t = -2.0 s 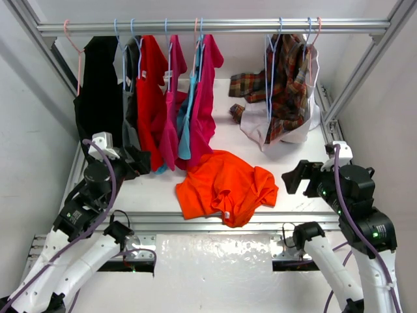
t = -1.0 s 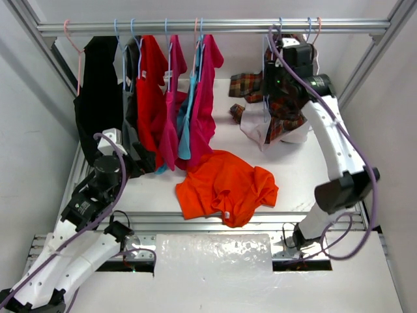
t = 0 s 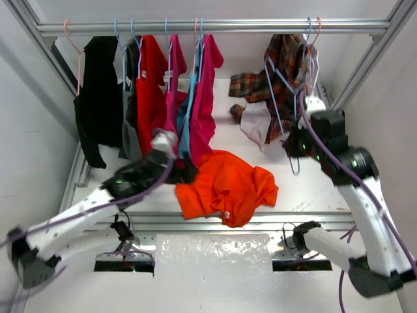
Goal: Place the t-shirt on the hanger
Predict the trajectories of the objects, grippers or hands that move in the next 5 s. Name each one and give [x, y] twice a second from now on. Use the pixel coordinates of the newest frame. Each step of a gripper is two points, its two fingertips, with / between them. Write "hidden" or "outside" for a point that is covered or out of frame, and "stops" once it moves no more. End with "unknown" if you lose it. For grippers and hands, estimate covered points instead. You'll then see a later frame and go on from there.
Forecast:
orange t-shirt: [226, 187] [226, 187] [226, 187] [221, 183] [217, 182] stops
light blue wire hanger: [286, 109] [293, 140] [286, 145] [264, 167] [254, 174] [251, 175] [251, 176] stops
robot's left gripper: [175, 168]/[196, 170] [202, 195]/[218, 199] [214, 197]/[214, 197] [194, 158]/[194, 158] [198, 139]/[198, 139] [203, 143]/[203, 143] [207, 142]/[207, 142] [204, 143]/[204, 143] [206, 143]/[206, 143] [203, 140]/[203, 140] [202, 140]/[202, 140]
robot's right gripper: [284, 142]/[284, 142] [293, 179]/[293, 179] [287, 184]/[287, 184] [273, 204]/[273, 204] [265, 213]/[265, 213] [260, 210]/[260, 210] [258, 212]/[258, 212] [264, 219]/[264, 219] [259, 212]/[259, 212] [260, 215]/[260, 215] [263, 214]/[263, 214]

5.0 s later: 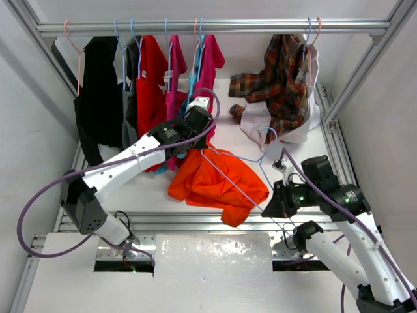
orange t-shirt: [218, 182] [218, 182] [217, 179] [202, 168] [165, 174] [176, 182] [185, 187] [201, 190] [203, 194] [209, 200] [209, 193]
light blue wire hanger: [250, 179] [249, 176] [244, 170] [231, 160] [213, 170] [220, 175] [223, 188] [246, 182] [235, 191] [229, 179] [225, 170]
robot's left gripper: [202, 140]/[202, 140] [202, 141]/[202, 141] [206, 142]/[206, 142] [197, 110]/[197, 110] [212, 124]/[212, 124] [195, 124]/[195, 124] [223, 141]/[223, 141] [225, 157]/[225, 157] [234, 156]/[234, 156] [239, 146]/[241, 159] [200, 88]/[223, 116]
robot's right gripper: [262, 214]/[262, 214] [263, 211]/[263, 211] [260, 205]/[260, 205] [248, 194]/[248, 194] [230, 199]/[230, 199] [242, 189]/[242, 189] [242, 214]/[242, 214] [258, 206]/[258, 206] [254, 225]/[254, 225] [245, 195]/[245, 195] [240, 193]/[240, 193]

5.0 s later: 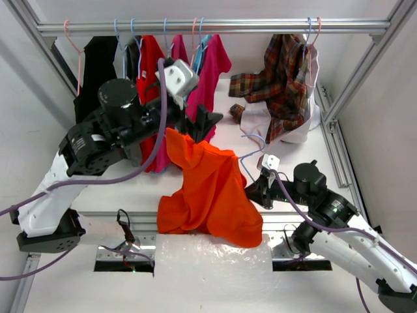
orange t-shirt: [209, 192] [210, 199] [209, 201] [199, 191] [193, 190] [194, 188] [197, 182] [191, 184] [173, 196] [175, 198] [178, 197]
light blue wire hanger: [225, 170] [224, 175] [220, 173] [201, 158] [195, 159] [191, 160] [185, 163] [182, 167] [184, 173] [189, 173] [193, 170]
robot's left gripper: [200, 88]/[223, 116] [217, 141]/[220, 171] [221, 168]/[221, 168] [199, 150]/[199, 150] [191, 154]/[191, 154] [188, 148]/[188, 148] [183, 157]/[183, 157] [167, 164]/[167, 164] [180, 169]/[180, 169] [177, 175]/[177, 175] [191, 171]/[191, 171]
robot's right gripper: [240, 193]/[240, 193] [243, 203]/[243, 203] [246, 202]/[246, 200] [261, 182]/[280, 171] [233, 189]/[247, 182] [228, 182]/[228, 182] [268, 146]/[268, 146] [291, 129]/[291, 129] [236, 165]/[254, 149] [230, 180]/[236, 176] [213, 190]/[215, 186]

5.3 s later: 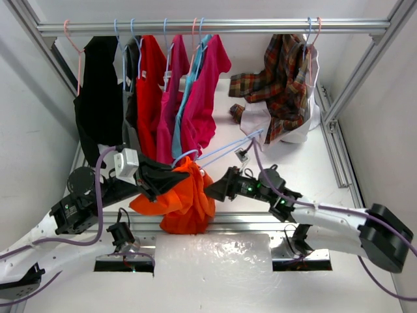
orange t-shirt: [179, 196] [179, 196] [182, 196] [180, 196] [181, 196] [184, 197] [184, 200] [186, 199] [190, 198] [191, 196] [190, 193]
light blue wire hanger: [195, 167] [193, 168] [185, 170] [188, 170] [188, 170] [184, 174] [185, 175] [191, 169] [198, 162] [199, 157] [192, 156]
robot's left gripper: [193, 172]/[193, 172] [191, 173]/[191, 173] [179, 174]/[179, 175] [184, 176]/[184, 176] [185, 176]/[185, 176] [181, 179]/[181, 179] [172, 179]/[172, 179] [190, 176]/[190, 176] [197, 165]/[197, 165] [194, 160]/[194, 160] [192, 158]/[192, 158]
robot's right gripper: [201, 191]/[206, 188] [202, 183]/[202, 183] [221, 176]/[222, 176] [206, 186]/[209, 182] [207, 178]/[207, 178] [254, 148]/[254, 148] [256, 132]/[258, 132] [218, 177]/[223, 175] [204, 189]/[214, 188] [196, 194]/[204, 194] [197, 196]/[197, 196]

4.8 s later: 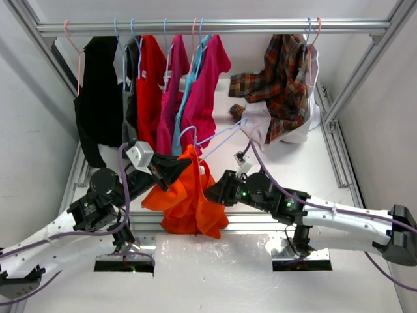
orange t-shirt: [190, 194] [191, 192] [196, 185] [202, 180] [228, 176] [239, 193] [241, 198] [241, 198] [242, 195] [246, 189] [248, 185]
light blue wire hanger: [195, 154] [189, 159] [190, 171] [198, 157] [231, 152] [236, 171] [239, 178] [240, 179] [245, 170] [255, 159] [252, 153]
robot's left gripper: [193, 159]/[193, 159] [186, 159]/[186, 159] [184, 179]/[184, 179] [191, 164]/[191, 164] [226, 160]/[226, 160] [224, 174]/[224, 174] [226, 179]/[226, 179] [227, 179]/[227, 179] [232, 176]/[232, 176] [213, 152]/[216, 156] [200, 145]/[214, 162]
robot's right gripper: [201, 194]/[203, 194] [212, 182]/[212, 182] [249, 135]/[249, 135] [233, 127]/[233, 127] [236, 146]/[236, 145] [243, 164]/[252, 152] [238, 160]/[247, 144] [249, 154]/[261, 136] [236, 149]/[242, 138] [254, 128]/[254, 128] [253, 121]/[253, 121]

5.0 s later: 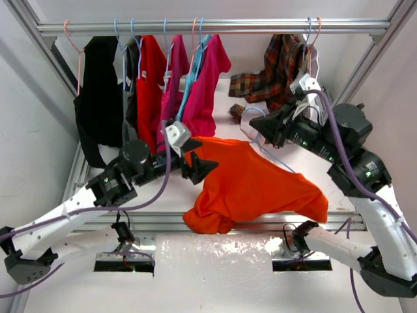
orange t-shirt: [248, 185] [251, 189] [249, 191] [245, 192] [250, 189] [249, 188] [246, 186] [243, 185] [241, 188] [240, 190] [225, 187]
light blue wire hanger: [251, 153] [255, 160] [257, 163] [258, 165] [262, 164] [262, 162] [256, 159] [251, 157] [248, 158] [244, 158] [229, 153]
robot's left gripper: [204, 145]/[217, 163] [226, 140]/[232, 164] [218, 154]/[220, 161] [196, 155]/[203, 168] [190, 162]/[197, 174] [182, 163]/[182, 163] [171, 159]/[175, 161] [168, 124]/[185, 143] [235, 134]/[240, 154] [242, 152]/[242, 152] [225, 142]/[225, 142]
robot's right gripper: [252, 121]/[252, 121] [255, 129]/[255, 129] [263, 138]/[263, 138] [263, 137]/[263, 137] [271, 135]/[271, 135] [273, 133]/[273, 133] [279, 125]/[279, 125] [257, 129]/[257, 129] [249, 134]/[249, 134] [248, 131]/[248, 131] [264, 148]/[286, 128]

